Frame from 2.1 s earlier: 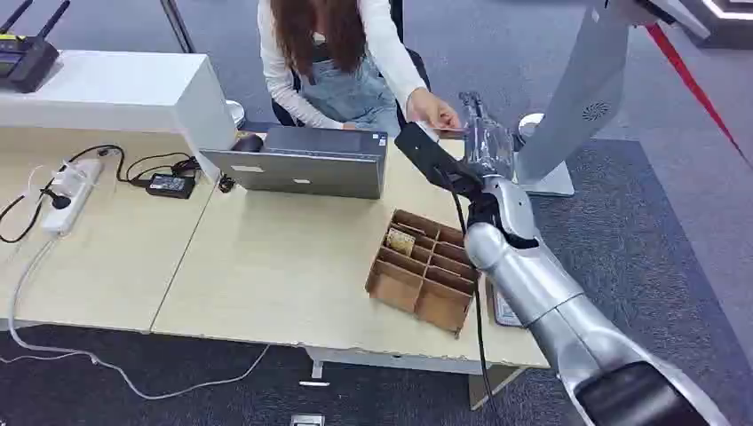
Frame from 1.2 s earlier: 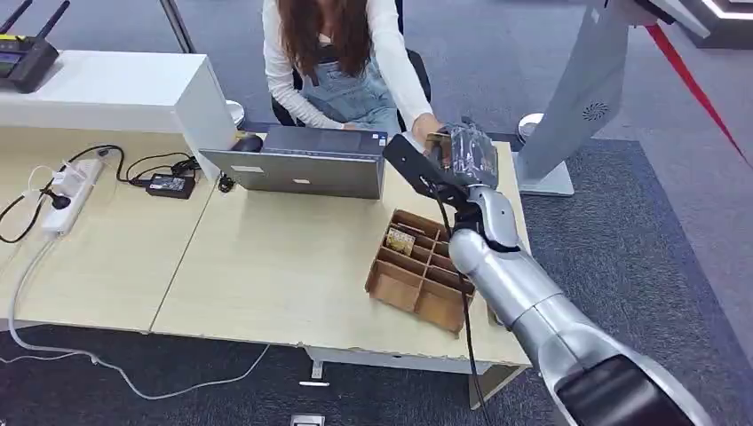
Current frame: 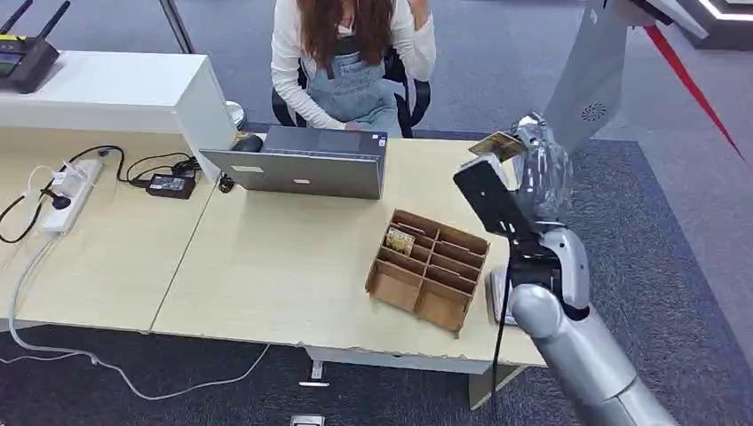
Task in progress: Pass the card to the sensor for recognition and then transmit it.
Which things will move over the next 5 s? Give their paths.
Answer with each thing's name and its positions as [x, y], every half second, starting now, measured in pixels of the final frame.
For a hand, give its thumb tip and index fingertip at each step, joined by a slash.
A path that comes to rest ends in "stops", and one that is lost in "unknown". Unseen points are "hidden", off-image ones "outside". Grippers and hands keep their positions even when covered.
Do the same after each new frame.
gold printed card: [498, 147] [502, 178] [506, 210] [511, 241] [518, 266] [522, 278] [525, 287] [519, 247] [486, 153] [419, 97] [364, 114]
five-fingered robot hand: [499, 157]/[515, 132] [502, 186]/[517, 164] [504, 215]/[519, 196] [507, 244]/[521, 228] [517, 266]/[527, 251] [519, 279]/[529, 265] [519, 288]/[529, 274] [514, 247]/[525, 232] [484, 154]/[497, 133] [418, 98]/[429, 73] [362, 115]/[372, 92]
human hand on the right: [415, 9]/[414, 1] [398, 22]/[393, 14] [381, 34]/[372, 27] [364, 46]/[351, 40] [371, 43]/[361, 41] [385, 30]/[376, 33] [393, 22]/[386, 28] outside [367, 30]/[367, 30] [419, 86]/[433, 104] [368, 98]/[379, 108]
human hand on the left: [360, 125]/[368, 131] [359, 124]/[366, 131] [358, 124]/[364, 131] [356, 124]/[362, 131] [356, 124]/[362, 131] [356, 124]/[362, 131] [355, 124]/[361, 131] [352, 124]/[358, 131] [353, 124]/[359, 131] [352, 125]/[358, 133] [345, 129]/[352, 139]

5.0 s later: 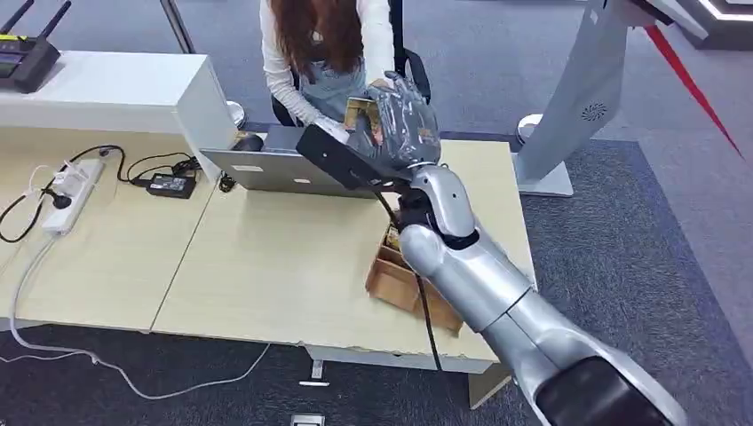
gold printed card: [364, 114] [365, 134] [387, 144] hidden [418, 161] [417, 164] [416, 166] [416, 167] [418, 169] stops
five-fingered robot hand: [362, 115]/[372, 92] [362, 135]/[374, 115] [382, 154]/[392, 121] [369, 145]/[399, 92] [433, 166]/[489, 115] [495, 199]/[556, 162] [495, 234]/[551, 205] [489, 251]/[542, 226] [488, 257]/[547, 230] [480, 259]/[547, 223] [453, 261]/[515, 205]
human hand on the right: [368, 98]/[379, 108] [353, 125]/[365, 131] [391, 126]/[401, 133] [418, 144]/[429, 151] [418, 154]/[427, 157] [418, 157]/[426, 161] [418, 159]/[426, 162] [418, 160]/[426, 163] [420, 160]/[427, 163] stops

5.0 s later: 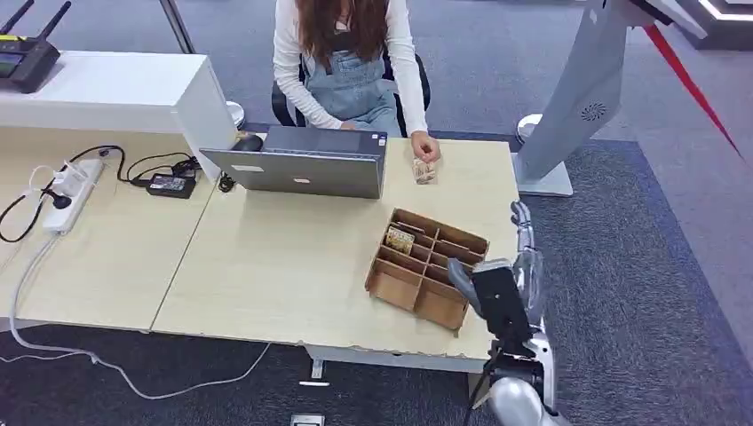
gold printed card: [424, 169] [425, 169] [426, 171] [427, 171] [428, 154] [367, 81] [392, 83] [404, 80] [403, 82] [403, 83] [409, 108]
five-fingered robot hand: [453, 261]/[515, 205] [422, 275]/[473, 208] [408, 275]/[437, 222] [397, 280]/[432, 212] [414, 277]/[440, 211] [422, 280]/[444, 217] [424, 285]/[445, 228] [425, 287]/[445, 234] [425, 287]/[445, 237] [425, 287]/[444, 241] [425, 287]/[440, 246]
human hand on the right: [424, 158]/[432, 160] [424, 159]/[432, 160] [422, 161]/[430, 163] [420, 161]/[434, 165] [424, 148]/[437, 152] [378, 79]/[374, 86] [390, 79]/[381, 85] [397, 76]/[386, 83] [399, 76]/[390, 87] [400, 76]/[393, 90] [407, 106]/[405, 119]
human hand on the left: [352, 125]/[358, 132] [352, 125]/[358, 132] [352, 125]/[358, 132] [353, 124]/[358, 132] [352, 124]/[356, 132] [349, 79]/[349, 91] [304, 94]/[297, 102] [292, 95]/[282, 102] [340, 88]/[336, 89] [387, 81]/[390, 76] [385, 98]/[390, 97]

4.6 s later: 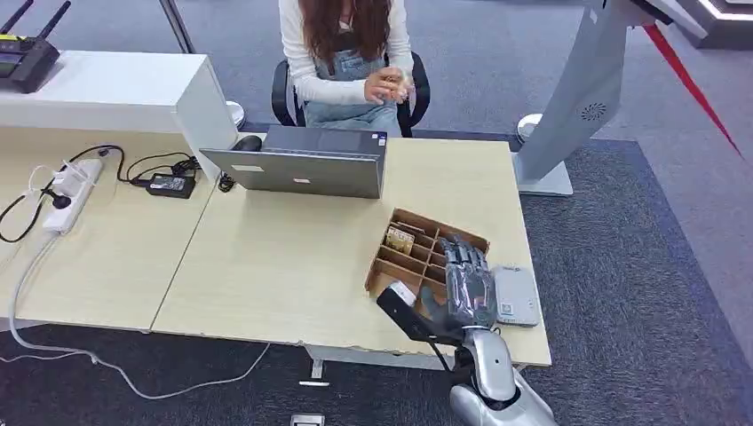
gold printed card: [402, 84] [410, 115] [418, 146] stops
five-fingered robot hand: [425, 287]/[444, 241] [425, 287]/[439, 247] [425, 286]/[435, 253] [425, 285]/[432, 257] [426, 282]/[432, 257] [425, 282]/[430, 258] [424, 282]/[429, 259] [424, 284]/[431, 260] [430, 278]/[436, 262] [433, 276]/[438, 260] [430, 279]/[440, 251]
human hand on the right: [400, 77]/[394, 91] [408, 114]/[408, 127] [416, 151]/[421, 162] stops
human hand on the left: [397, 80]/[401, 73] [382, 103]/[388, 102] [367, 126]/[374, 132] stops

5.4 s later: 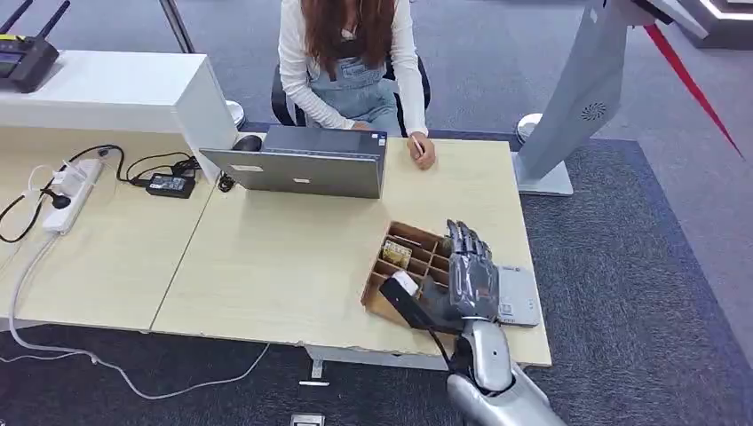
gold printed card: [418, 146] [418, 146] [418, 145] [420, 143] [419, 142] [418, 139] [399, 124] [368, 102] [370, 97] [415, 132] [417, 153]
gold printed card: hidden [454, 261] [454, 261] [454, 261] [426, 241] [300, 133] [275, 89] [319, 89] [368, 99] [416, 135] [418, 156]
five-fingered robot hand: [427, 279]/[451, 222] [448, 249]/[485, 188] [473, 249]/[486, 214] [474, 264]/[480, 249] [449, 284]/[457, 263] [432, 279]/[438, 263] [427, 280]/[432, 263] [428, 287]/[433, 264] [436, 291]/[442, 267] [459, 301]/[464, 278] [479, 313]/[483, 291]
human hand on the right: [416, 151]/[421, 162] [416, 151]/[421, 162] [417, 150]/[421, 162] [418, 149]/[421, 159] [418, 146]/[422, 155] [416, 145]/[420, 156] [398, 127]/[398, 140] [368, 98]/[362, 113] [370, 92]/[364, 108] [411, 133]/[415, 144] [414, 152]/[417, 163]
human hand on the left: [367, 126]/[374, 132] [367, 126]/[374, 132] [370, 114]/[377, 120] [395, 106]/[400, 113] [424, 236]/[425, 244] [302, 127]/[294, 125] [279, 83]/[271, 80] [322, 81]/[321, 85] [352, 94]/[354, 101] [349, 122]/[351, 130] [353, 124]/[358, 131]

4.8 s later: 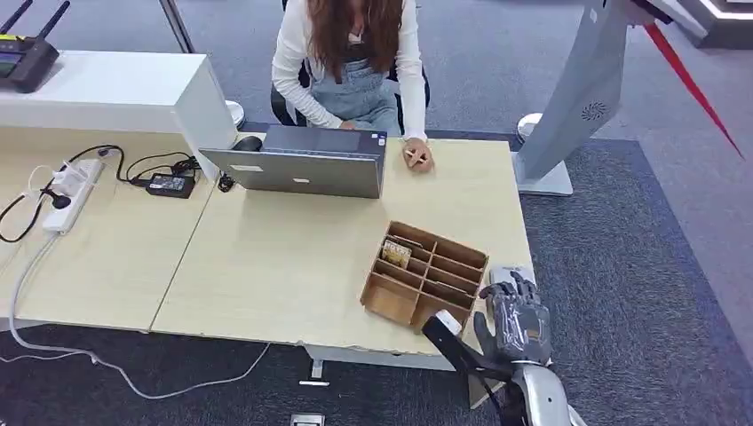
five-fingered robot hand: [478, 314]/[482, 292] [480, 311]/[485, 288] [480, 298]/[492, 262] [476, 291]/[488, 255] [453, 293]/[474, 254] [445, 295]/[462, 256] [437, 296]/[451, 258] [433, 300]/[446, 261] [436, 301]/[448, 266] [440, 299]/[450, 271] [445, 296]/[452, 276]

